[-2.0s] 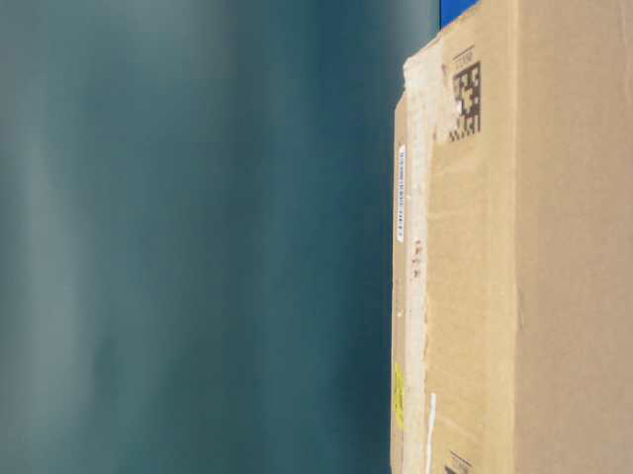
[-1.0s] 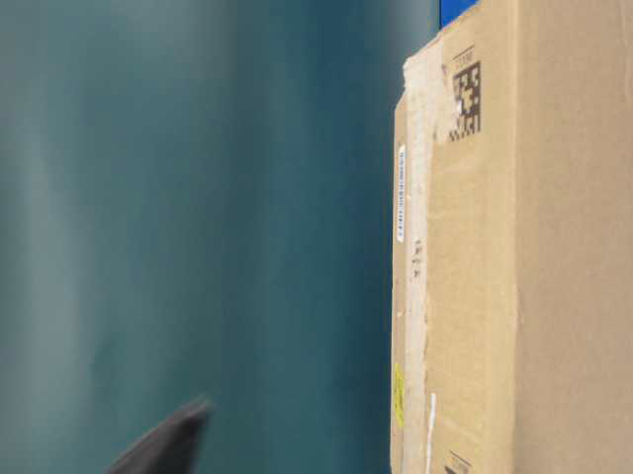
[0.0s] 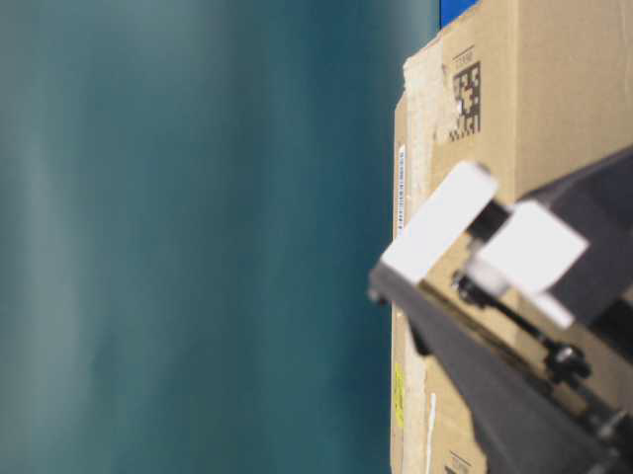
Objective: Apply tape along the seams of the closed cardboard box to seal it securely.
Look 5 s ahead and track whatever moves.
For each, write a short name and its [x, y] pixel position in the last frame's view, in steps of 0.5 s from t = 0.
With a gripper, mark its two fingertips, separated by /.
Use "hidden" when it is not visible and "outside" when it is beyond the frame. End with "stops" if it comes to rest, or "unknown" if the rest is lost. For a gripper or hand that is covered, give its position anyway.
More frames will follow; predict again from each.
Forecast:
strip of brown tape: hidden hidden hidden [514, 77] [380, 159] [357, 217] [388, 243] [401, 256] stops
robot's left gripper: outside outside outside [514, 178]/[535, 189] [289, 252]/[303, 258] [282, 282]/[293, 286] [332, 303]/[342, 308] [366, 323]/[375, 330] [374, 329]/[383, 335] stops
robot's right gripper: outside outside outside outside outside outside outside outside [131, 77]/[137, 92] [183, 201]/[187, 206] [343, 260]/[324, 250]

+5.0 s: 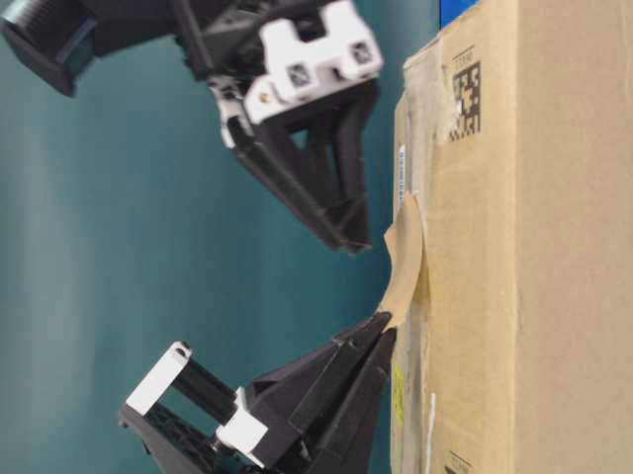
strip of brown tape: [404, 259] [405, 266] [407, 273] [408, 279] [414, 281] [419, 281] [417, 279] [416, 278] [419, 279] [432, 279] [436, 280]
robot's left gripper: [375, 329]/[384, 336] [375, 329]/[384, 336] [372, 327]/[380, 333] [367, 325]/[397, 349] [349, 310]/[407, 359] [364, 324]/[418, 379] [291, 333]/[354, 381] [249, 335]/[256, 339] [321, 289]/[325, 290] [399, 305]/[402, 305] [447, 357]/[450, 358]
robot's right gripper: [341, 259]/[323, 249] [385, 261]/[359, 251] [425, 259]/[394, 249] [422, 260]/[394, 248] [433, 254]/[404, 242] [443, 249]/[414, 236] [372, 235]/[354, 225] [243, 234]/[243, 232] [310, 303]/[306, 297] [398, 329]/[390, 321] [453, 252]/[445, 247]

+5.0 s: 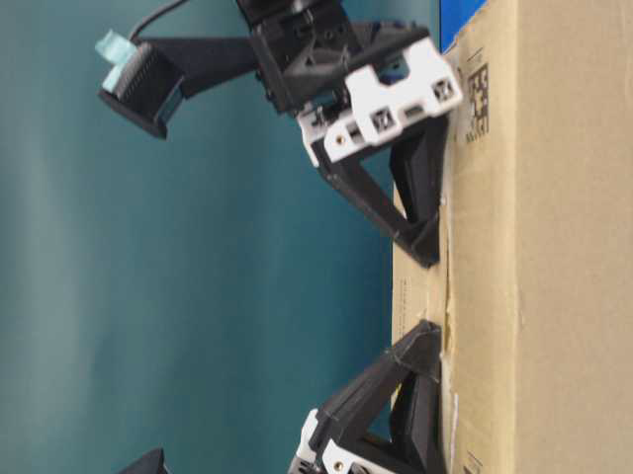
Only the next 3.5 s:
strip of brown tape: [437, 279] [425, 280] [419, 280] [437, 279] [444, 279] [445, 279] [436, 281] [425, 280]
robot's left gripper: [445, 354]/[448, 355] [436, 354]/[438, 355] [321, 247]/[324, 248] [415, 264]/[418, 265] [467, 339]/[469, 340] [484, 359]/[486, 360] [491, 375]/[493, 376] outside
robot's right gripper: [451, 260]/[442, 254] [429, 235]/[422, 230] [347, 297]/[343, 290] [416, 327]/[409, 319] [474, 272]/[466, 265] [486, 211]/[477, 207] [441, 191]/[434, 189] [246, 114]/[249, 119]

